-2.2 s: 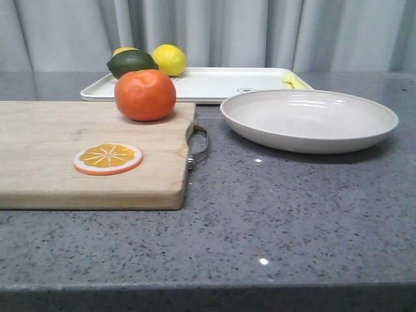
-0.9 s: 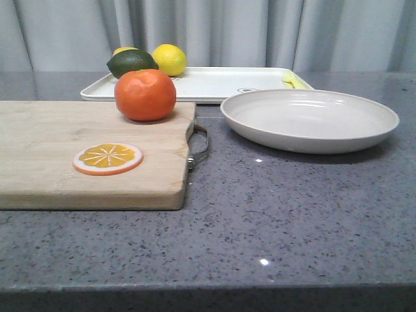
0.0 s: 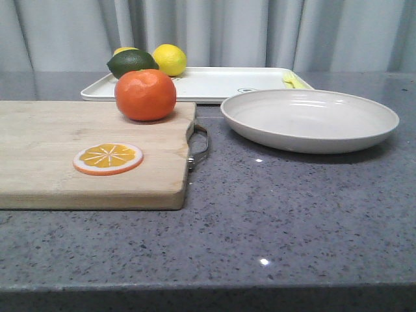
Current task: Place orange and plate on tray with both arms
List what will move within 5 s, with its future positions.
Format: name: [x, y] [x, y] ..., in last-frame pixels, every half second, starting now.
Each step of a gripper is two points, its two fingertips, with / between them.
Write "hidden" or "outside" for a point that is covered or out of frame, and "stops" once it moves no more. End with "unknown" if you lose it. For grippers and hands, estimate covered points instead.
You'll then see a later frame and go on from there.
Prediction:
whole orange: [146, 95] [146, 95] [146, 95] [146, 95] [146, 95] [146, 95] [146, 95] [148, 95] [162, 84] [222, 44] [290, 81]
robot's left gripper: outside outside outside outside [151, 42]/[194, 42] [154, 62]/[196, 61] [140, 74]/[180, 76] [141, 91]/[175, 95] [151, 86]/[180, 88] [223, 30]/[258, 29] [287, 80]/[322, 83]

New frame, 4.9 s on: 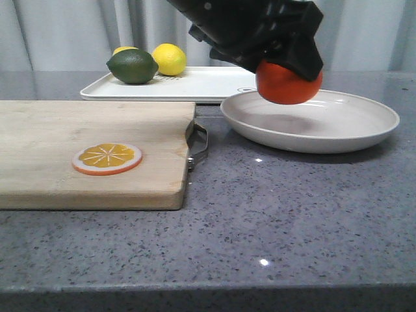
whole orange: [289, 79] [294, 91] [295, 104] stops
robot's left gripper: [282, 75]/[318, 77] [290, 89]/[325, 91] [290, 105]/[326, 109] [287, 67]/[337, 69] outside outside outside stops
robot's right gripper: outside outside outside outside outside outside outside outside outside [383, 94]/outside [373, 110]/outside

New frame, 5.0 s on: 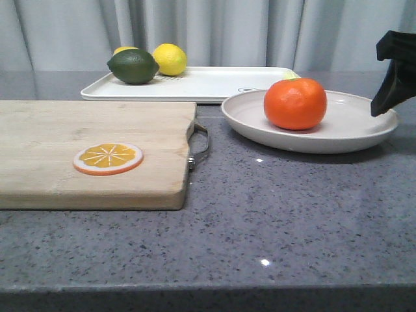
whole orange: [295, 104] [295, 104] [295, 104] [293, 92] [292, 81] [285, 69] [256, 57] [227, 44] [220, 63] [219, 69] [217, 70]
round white plate: [310, 121] [310, 121] [310, 121] [309, 109] [308, 98] [300, 85] [267, 71] [235, 57] [228, 74] [227, 80] [227, 81]
robot's right gripper: [373, 110]/outside [373, 98]/outside [367, 114]/[415, 129] [378, 122]/[400, 129] [382, 120]/[386, 122] [365, 71]/[368, 73] [315, 32]/[317, 33] [278, 58]/[280, 59] [268, 78]/[270, 79] [267, 77]/[271, 80] [262, 35]/[282, 43]

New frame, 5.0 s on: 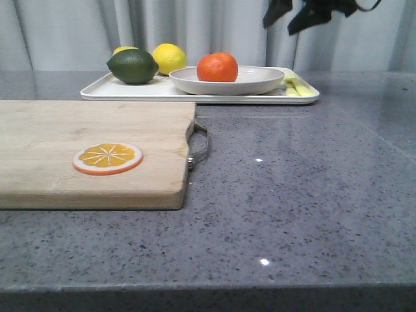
robot's right gripper: [262, 35]/[282, 43] outside outside outside outside outside outside outside outside outside outside

